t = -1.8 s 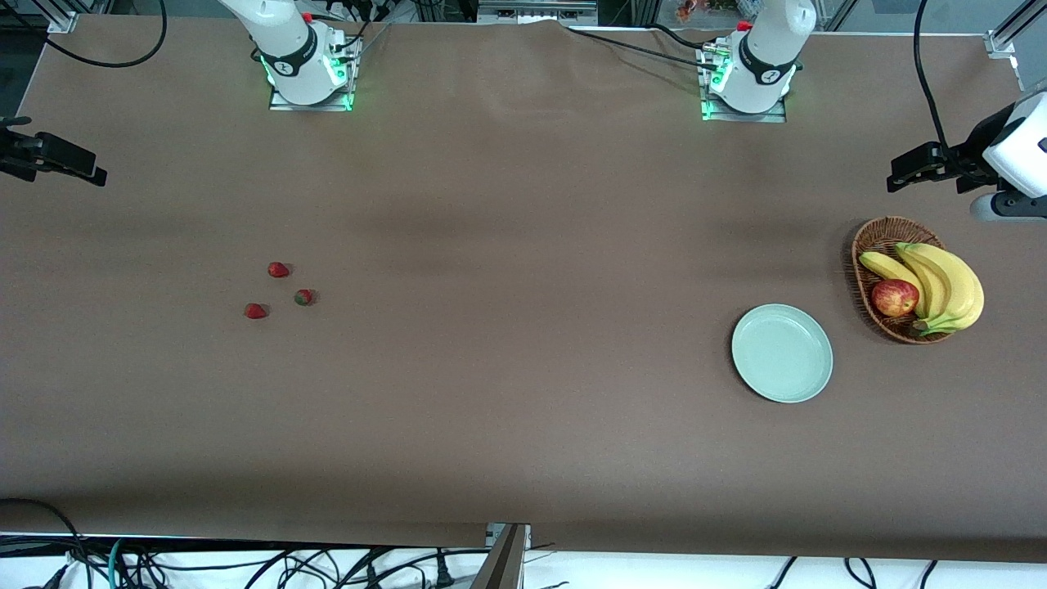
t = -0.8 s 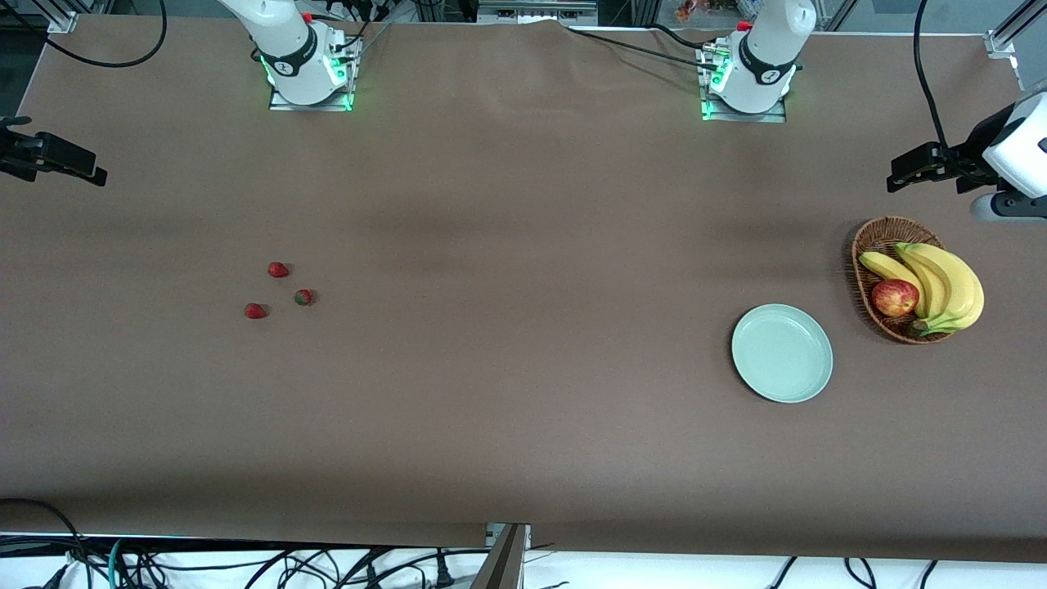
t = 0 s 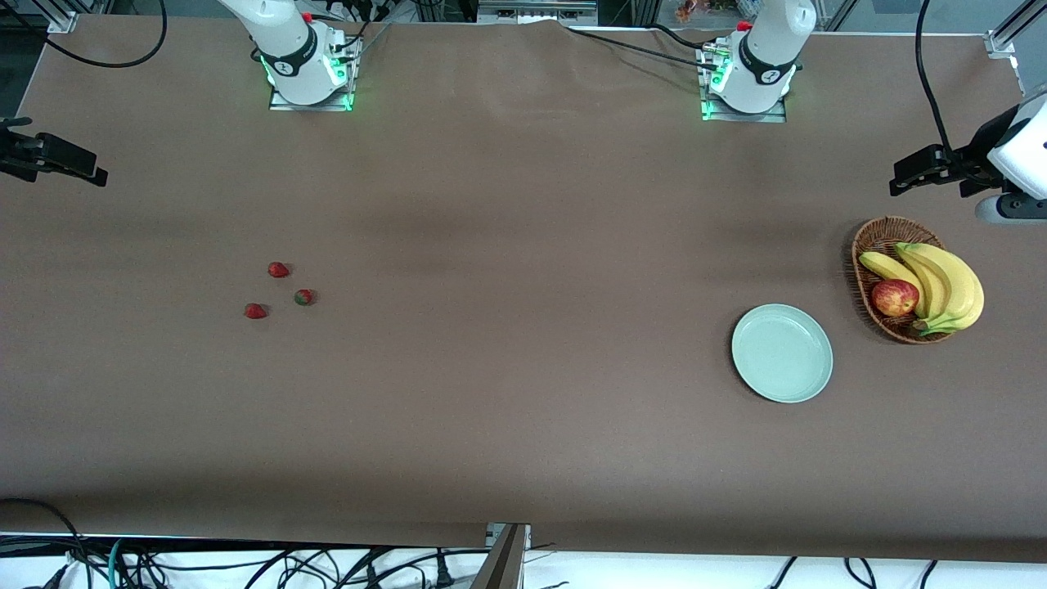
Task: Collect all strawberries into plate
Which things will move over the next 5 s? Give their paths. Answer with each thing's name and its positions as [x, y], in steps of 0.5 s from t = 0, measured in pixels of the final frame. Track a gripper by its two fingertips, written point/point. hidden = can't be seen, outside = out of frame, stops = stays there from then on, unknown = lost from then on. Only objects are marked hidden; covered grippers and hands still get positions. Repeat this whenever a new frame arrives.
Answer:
red strawberry: [255, 311] [255, 311] [255, 311] [255, 311] [255, 311] [255, 311] [255, 311] [258, 312] [275, 315] [292, 319] [306, 322]
robot's left gripper: [894, 189]/[958, 190] [900, 210]/[966, 211] [901, 211]/[967, 212] [896, 208]/[962, 209] [895, 210]/[961, 210] [892, 216]/[958, 217] [876, 212]/[941, 215] stops
robot's right gripper: [38, 176]/[103, 180] [44, 190]/[107, 195] [70, 248]/[129, 253] [144, 315]/[195, 317] [212, 337]/[257, 336] [224, 324]/[268, 323] [229, 318]/[272, 317] [237, 318]/[269, 317] [245, 320]/[262, 320] [246, 337]/[264, 335] [313, 330]/[330, 332]

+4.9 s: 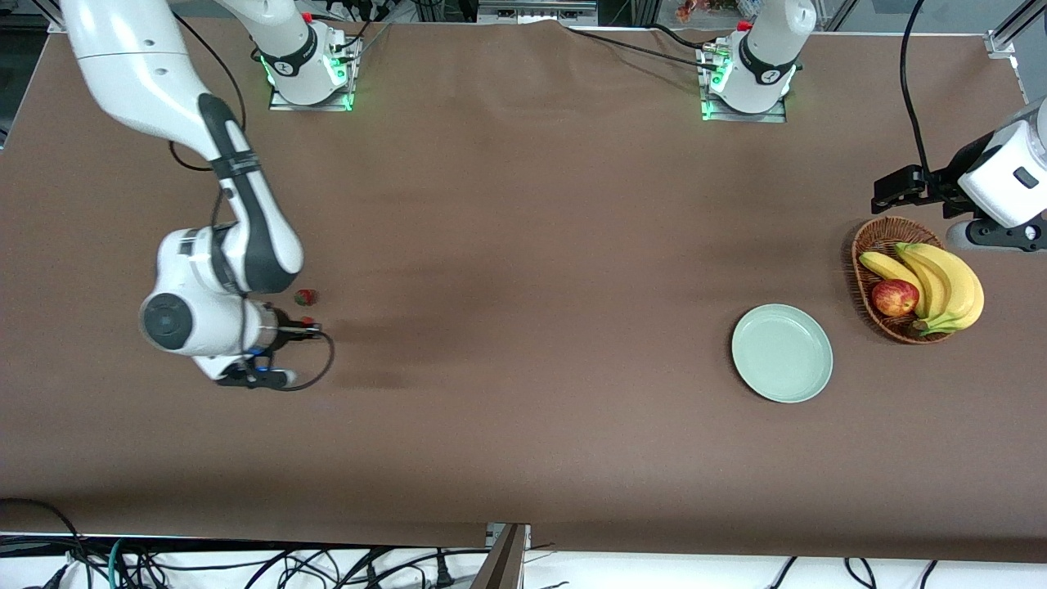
red strawberry: [306, 322] hidden hidden hidden [568, 294] [568, 294] [568, 294] [568, 294] hidden hidden hidden
robot's left gripper: [875, 207]/[941, 210] [875, 205]/[941, 209] [875, 204]/[941, 208] [876, 203]/[942, 206] [878, 203]/[944, 206] [870, 202]/[935, 207] [755, 249]/[806, 247] [614, 294]/[659, 279] [547, 296]/[580, 282] [550, 284]/[581, 273] [555, 288]/[580, 278]
robot's right gripper: [294, 333]/[311, 334] [419, 315]/[435, 321] [522, 293]/[536, 300] [554, 290]/[569, 296] [516, 301]/[553, 320] [391, 333]/[435, 344] [312, 324]/[357, 329] [276, 317]/[321, 318] [274, 305]/[317, 305] [276, 292]/[318, 292] [291, 291]/[312, 291]

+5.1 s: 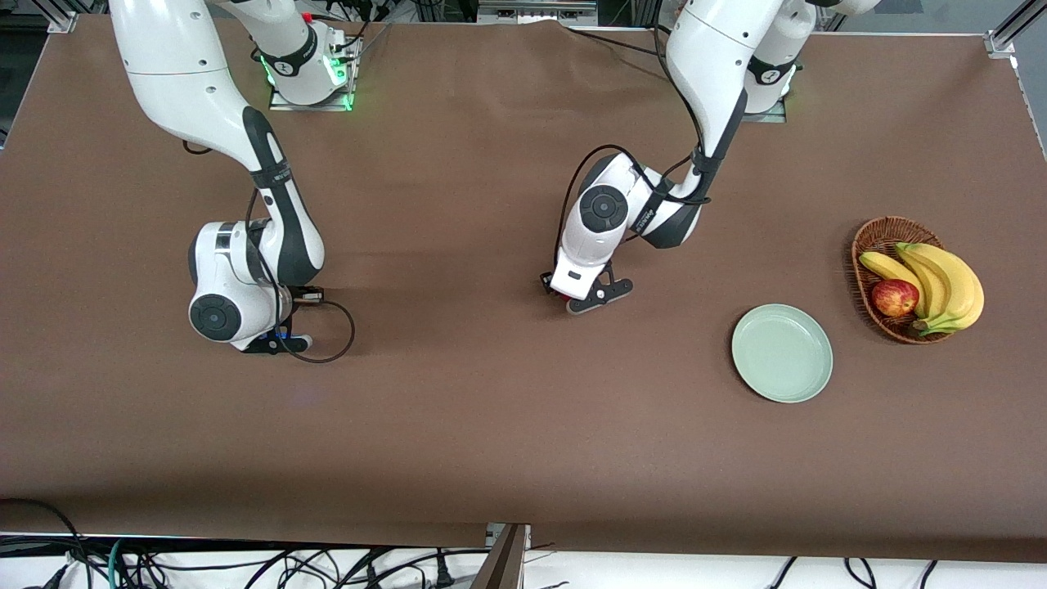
robot's left gripper: [555, 291]/[580, 281] [557, 293]/[578, 285] [566, 301]/[578, 296] [633, 307]/[647, 301] [691, 316]/[706, 311] [725, 319]/[741, 316] [770, 307]/[785, 306] [775, 318]/[808, 314] [713, 304]/[758, 298] [617, 301]/[651, 275] [583, 298]/[608, 267]
robot's right gripper: [295, 291]/[309, 291] [326, 302]/[339, 303] [403, 299]/[416, 303] [469, 304]/[480, 311] [559, 287]/[568, 295] [572, 278]/[592, 292] [492, 298]/[531, 317] [351, 306]/[398, 309] [261, 305]/[308, 299] [235, 289]/[278, 283] [249, 274]/[290, 268]

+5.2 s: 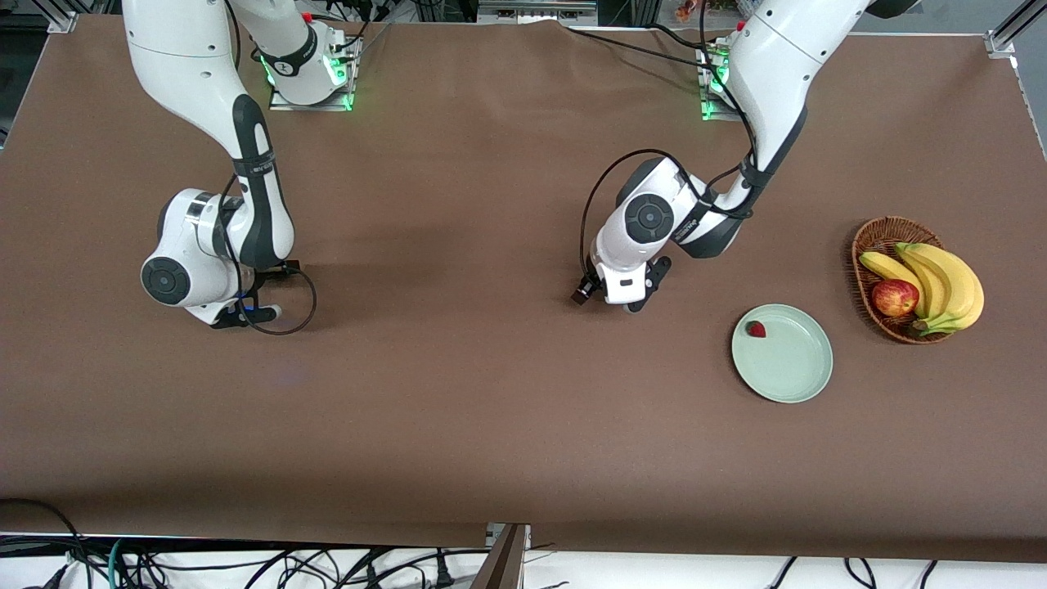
robot's left gripper: [579, 295]/[600, 266] [582, 285]/[593, 271] [590, 286]/[598, 275] [669, 271]/[680, 259] [749, 279]/[763, 269] [762, 291]/[778, 281] [757, 295]/[787, 276] [720, 285]/[751, 269] [601, 280]/[632, 267] [571, 293]/[600, 281] [569, 307]/[587, 299]
robot's right gripper: [253, 273]/[291, 268] [267, 272]/[283, 270] [300, 288]/[315, 287] [375, 293]/[391, 296] [492, 299]/[505, 308] [570, 293]/[582, 302] [553, 290]/[583, 312] [442, 316]/[484, 333] [321, 325]/[370, 329] [182, 308]/[235, 306] [107, 243]/[171, 239]

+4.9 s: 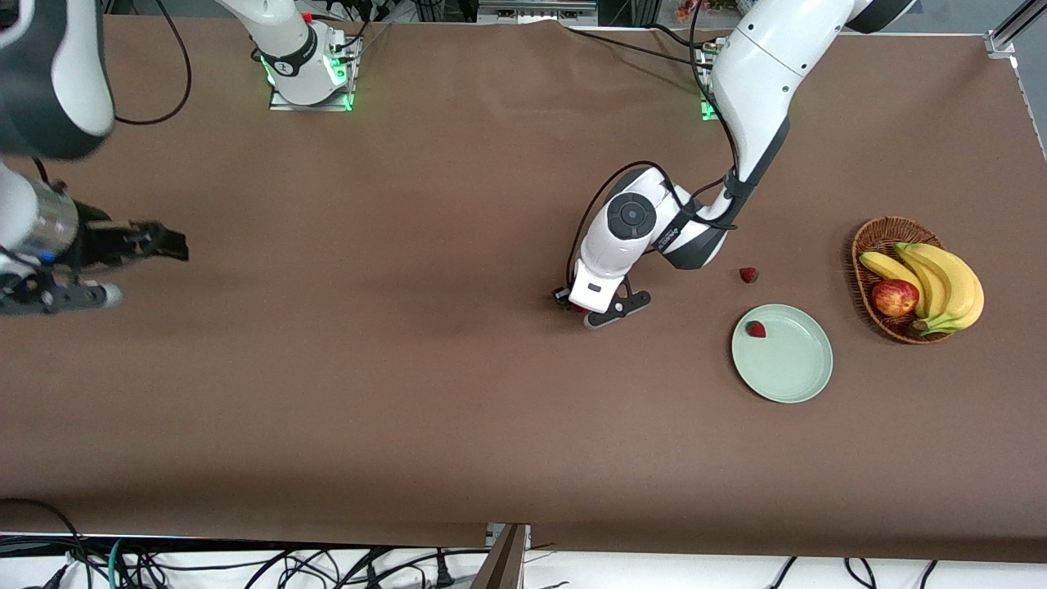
red strawberry: [748, 275] [748, 275] [748, 275] [748, 275] [748, 275] [748, 275] hidden hidden hidden [785, 386] [783, 383]
robot's left gripper: [567, 306]/[585, 298] [575, 304]/[590, 298] [596, 309]/[609, 303] [698, 350]/[712, 342] [770, 355]/[796, 346] [748, 310]/[792, 299] [726, 278]/[763, 270] [741, 280]/[755, 277] [796, 300]/[811, 295] [780, 328]/[813, 316] [788, 327]/[831, 309]
robot's right gripper: [121, 259]/[183, 254] [53, 180]/[130, 176] [45, 178]/[119, 176] [50, 177]/[123, 174] stops

